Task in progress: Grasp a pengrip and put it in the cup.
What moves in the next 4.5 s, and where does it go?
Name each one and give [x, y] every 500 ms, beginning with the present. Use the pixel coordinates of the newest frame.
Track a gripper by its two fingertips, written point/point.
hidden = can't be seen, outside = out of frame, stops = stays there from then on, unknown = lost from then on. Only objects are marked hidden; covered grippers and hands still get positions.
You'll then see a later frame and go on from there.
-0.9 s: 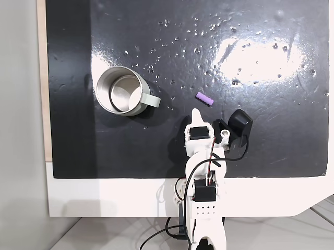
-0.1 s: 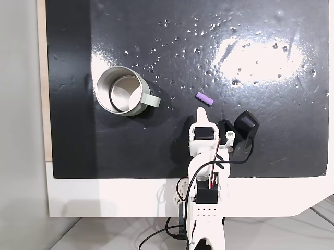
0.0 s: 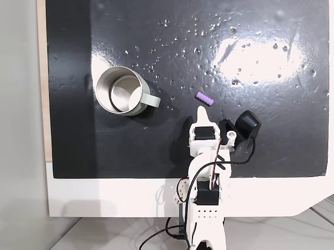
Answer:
gripper: [206, 107]/[206, 107] [211, 98]/[211, 94] [209, 101]/[213, 84] [211, 104]/[217, 87] [211, 105]/[217, 89] [206, 106]/[211, 91] [205, 106]/[205, 105] [197, 97]/[197, 97] [154, 92]/[154, 92] [125, 83]/[125, 82]

